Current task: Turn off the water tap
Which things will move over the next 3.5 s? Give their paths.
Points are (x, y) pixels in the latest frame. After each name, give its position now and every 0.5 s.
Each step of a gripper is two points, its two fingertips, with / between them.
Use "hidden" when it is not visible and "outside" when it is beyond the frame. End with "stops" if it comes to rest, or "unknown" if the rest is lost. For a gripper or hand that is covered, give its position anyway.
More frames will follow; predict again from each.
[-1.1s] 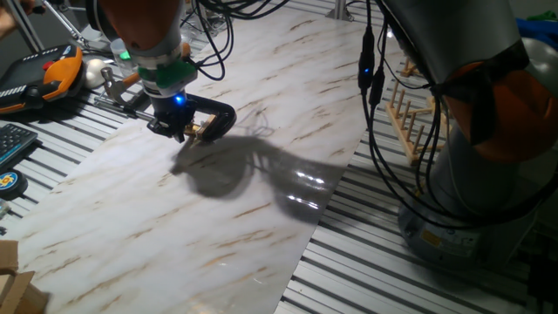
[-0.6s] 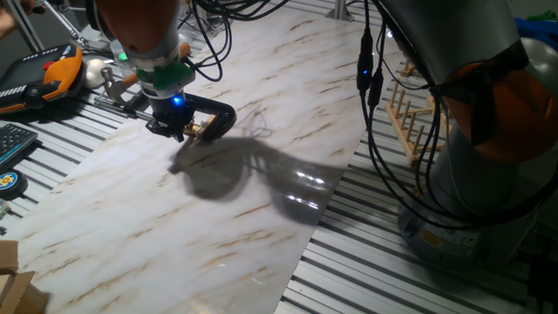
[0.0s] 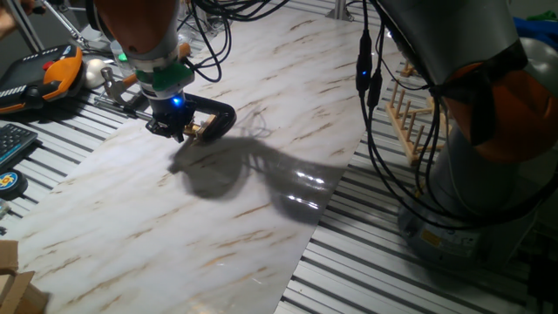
gripper: (178, 138)/(178, 138) (177, 138)/(177, 138) (176, 137)/(176, 137) (180, 133)/(180, 133) (187, 122)/(187, 122) (194, 112)/(194, 112) (198, 109)/(198, 109) (199, 107)/(199, 107)

